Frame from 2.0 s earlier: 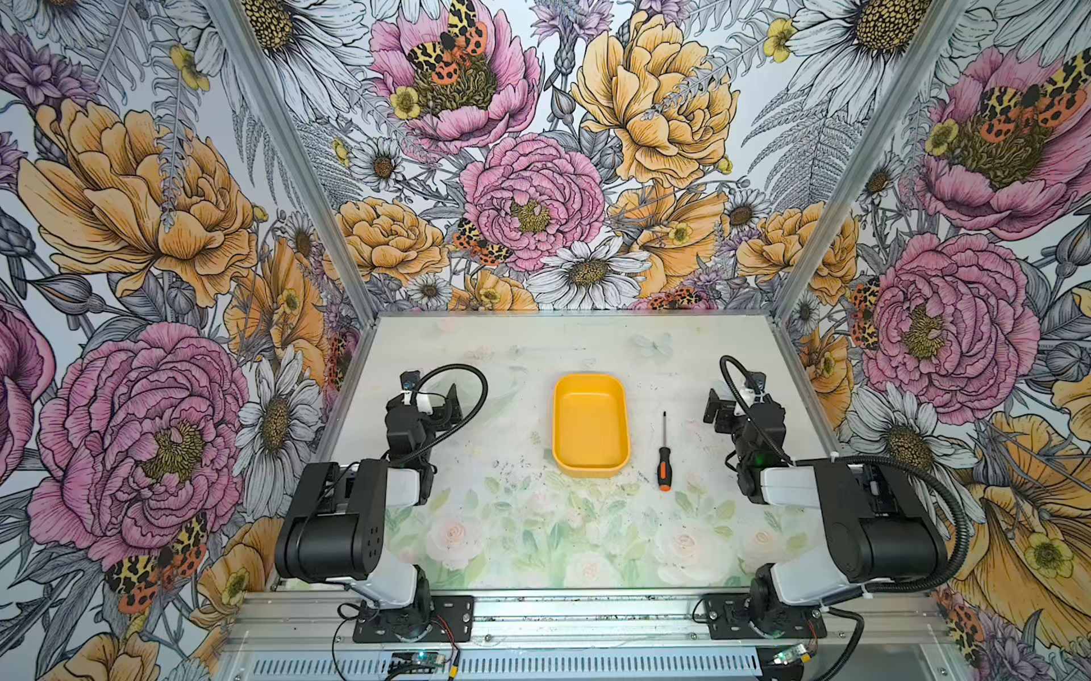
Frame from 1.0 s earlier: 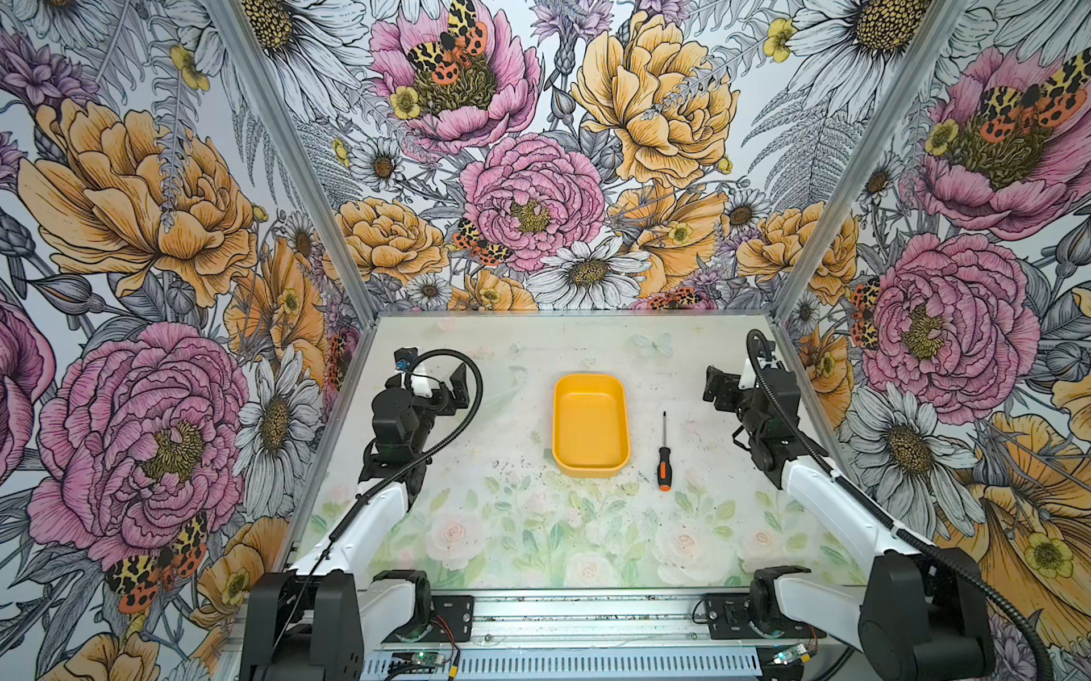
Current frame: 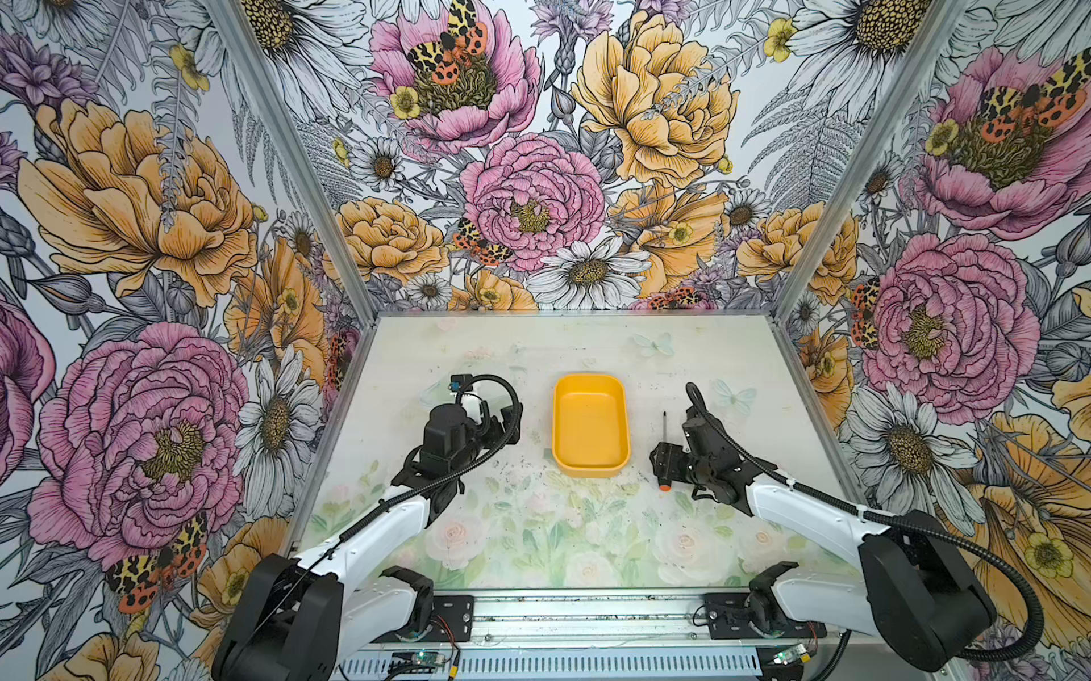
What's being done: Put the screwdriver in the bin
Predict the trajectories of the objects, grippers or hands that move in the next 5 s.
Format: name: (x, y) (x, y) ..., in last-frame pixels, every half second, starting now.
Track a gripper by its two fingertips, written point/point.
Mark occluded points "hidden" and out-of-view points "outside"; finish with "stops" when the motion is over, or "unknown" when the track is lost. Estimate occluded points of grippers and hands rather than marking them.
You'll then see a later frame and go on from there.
black and orange screwdriver: (665, 455) (665, 455) (663, 455) (664, 442) (666, 394) (640, 359) (600, 381) (598, 414) (597, 426) stops
right gripper: (651, 458)/(673, 449) (649, 468)/(673, 463) (656, 466)/(670, 465) (657, 455)/(671, 454) (658, 414)/(673, 412) (630, 378)/(647, 376) (593, 400)/(609, 398) (590, 429)/(605, 427) (588, 442)/(603, 442) stops

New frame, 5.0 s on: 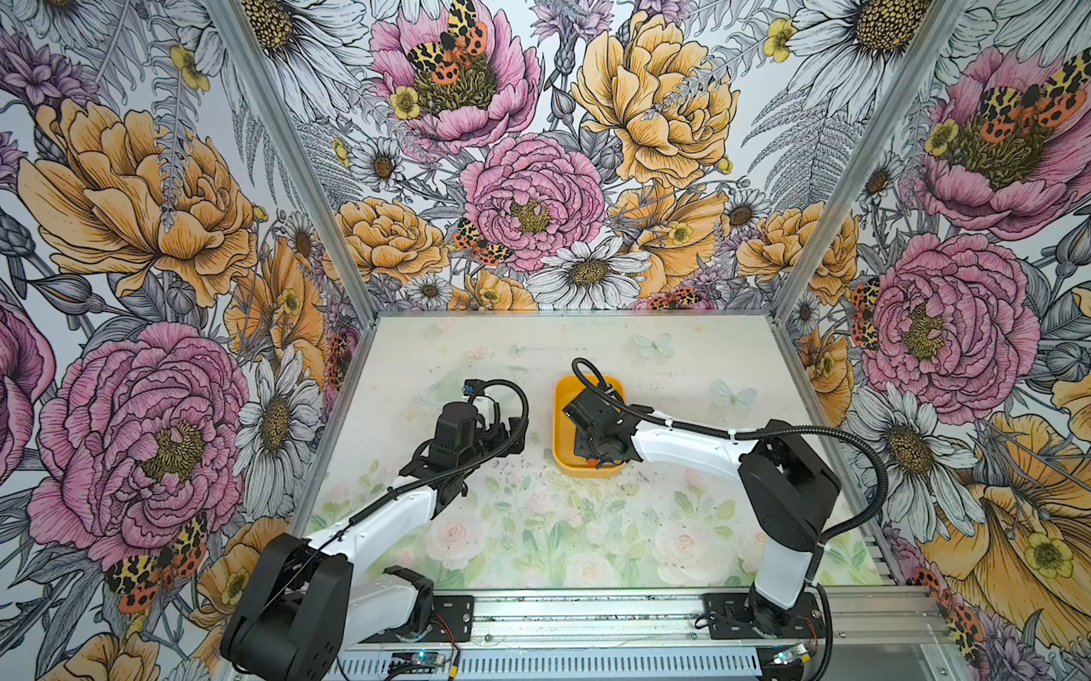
left gripper: (498, 417)/(527, 415) (498, 417)/(527, 415) (498, 418)/(527, 417) (498, 419)/(527, 417) (498, 419)/(527, 417) (498, 419)/(527, 417) (498, 419)/(527, 417) (497, 418)/(526, 417) (485, 413)/(514, 413) (445, 403)/(479, 403) (417, 402)/(453, 398)
right gripper: (585, 446)/(603, 448) (586, 445)/(607, 448) (585, 444)/(610, 448) (583, 444)/(612, 446) (583, 444)/(612, 446) (580, 438)/(609, 440) (581, 431)/(610, 432) (598, 414)/(625, 413) (645, 414)/(671, 405) (700, 399)/(732, 399) (732, 405)/(766, 409)

